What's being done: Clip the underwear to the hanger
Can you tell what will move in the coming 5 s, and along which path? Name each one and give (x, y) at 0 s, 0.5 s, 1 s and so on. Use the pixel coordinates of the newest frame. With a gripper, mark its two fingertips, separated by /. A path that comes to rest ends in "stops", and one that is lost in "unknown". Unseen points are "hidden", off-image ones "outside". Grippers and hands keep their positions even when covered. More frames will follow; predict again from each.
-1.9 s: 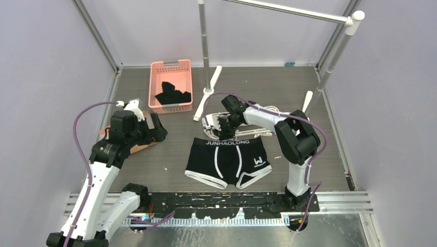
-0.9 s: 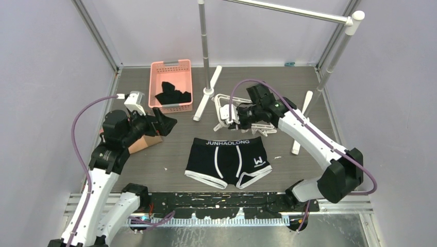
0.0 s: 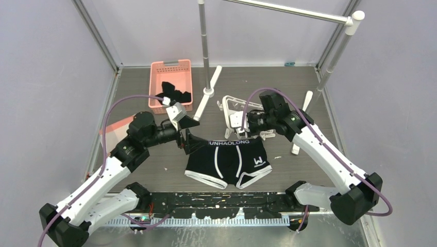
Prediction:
robot's left gripper: (200, 124)/(209, 141) (215, 129)/(219, 147) (219, 130)/(224, 149) (220, 128)/(224, 148) (225, 128)/(229, 147) (228, 128)/(233, 145) (231, 127)/(235, 143) (231, 130)/(234, 143) (231, 131)/(234, 142) (232, 135)/(233, 139) (232, 137)/(232, 139)

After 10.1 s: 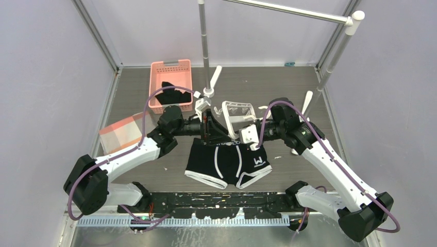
robot's left gripper: (230, 133)/(231, 138) (231, 129)/(232, 138) (232, 130)/(233, 138) (232, 132)/(233, 138) (232, 136)/(232, 137) (228, 133)/(228, 134) (223, 130)/(223, 131) (220, 126)/(220, 127) (219, 127)/(219, 128) (216, 127)/(217, 128) (214, 125)/(215, 126)
robot's right gripper: (235, 138)/(234, 133) (234, 139)/(233, 134) (234, 139)/(233, 133) (235, 138)/(233, 133) (235, 138)/(234, 133) (235, 137)/(234, 132) (231, 134)/(230, 129) (228, 130)/(228, 126) (227, 132)/(226, 125) (226, 130)/(225, 117) (229, 133)/(234, 120)

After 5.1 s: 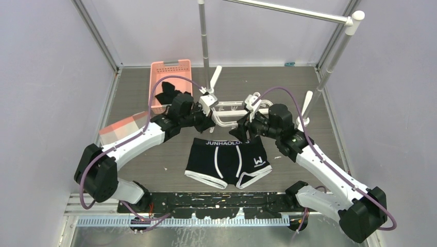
robot's right gripper: (230, 132)/(237, 122) (226, 141)/(235, 133) (217, 151)/(221, 137) (213, 149)/(216, 136) (212, 147)/(214, 135) (213, 143)/(213, 140) (219, 135)/(219, 134) (215, 169)/(215, 167) (217, 175)/(216, 165) (232, 144)/(240, 135) (242, 138)/(253, 134)

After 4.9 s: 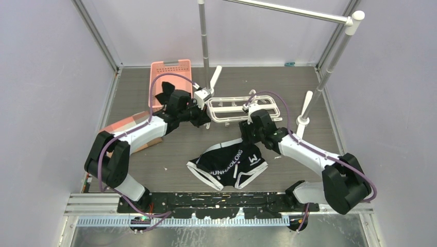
black underwear with white trim: (228, 164) (228, 164) (228, 164) (230, 163) (235, 158) (236, 157) (234, 159) (232, 161) (231, 164) stops
robot's right gripper: (243, 138)/(253, 134) (240, 139)/(248, 137) (242, 139)/(248, 137) (255, 138)/(255, 138) (268, 135)/(269, 135) (255, 123)/(262, 122) (215, 162)/(221, 156) (212, 174)/(217, 169) (207, 158)/(216, 144) (214, 157)/(218, 143) (211, 150)/(215, 137)

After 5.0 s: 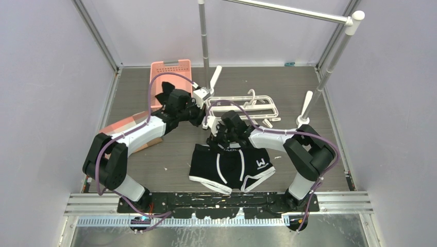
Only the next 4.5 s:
robot's right gripper: (211, 150)/(215, 138) (213, 148)/(215, 141) (212, 148)/(216, 138) (213, 143)/(217, 133) (213, 148)/(219, 135) (214, 144)/(218, 136) (218, 140)/(219, 140) (218, 147)/(218, 147) (220, 175)/(220, 167) (217, 176)/(215, 161)

